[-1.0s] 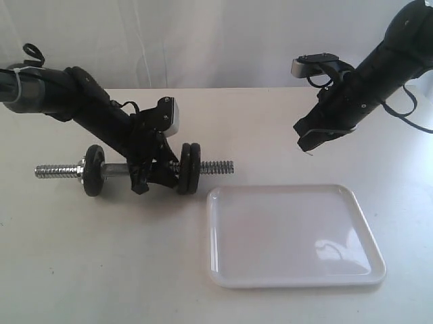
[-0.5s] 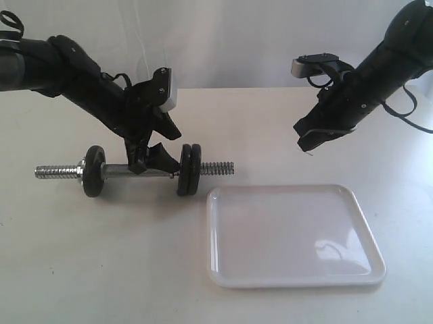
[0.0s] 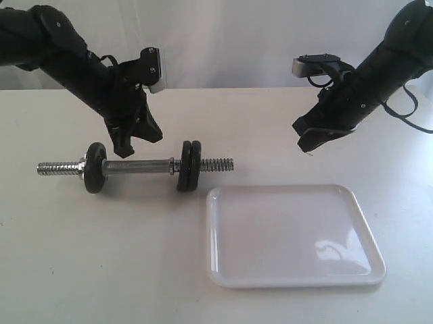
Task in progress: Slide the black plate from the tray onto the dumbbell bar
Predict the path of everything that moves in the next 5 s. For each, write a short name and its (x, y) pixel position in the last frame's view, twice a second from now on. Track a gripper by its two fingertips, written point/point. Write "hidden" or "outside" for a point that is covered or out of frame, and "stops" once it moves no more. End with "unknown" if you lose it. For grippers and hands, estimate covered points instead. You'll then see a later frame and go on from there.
robot's left gripper: (159, 138)/(159, 141) (97, 131)/(99, 132) (1, 181)/(3, 181) outside outside outside outside outside outside outside outside
robot's right gripper: (301, 148)/(301, 148) (341, 153)/(342, 153) (396, 180)/(396, 180) outside outside outside outside outside outside outside outside

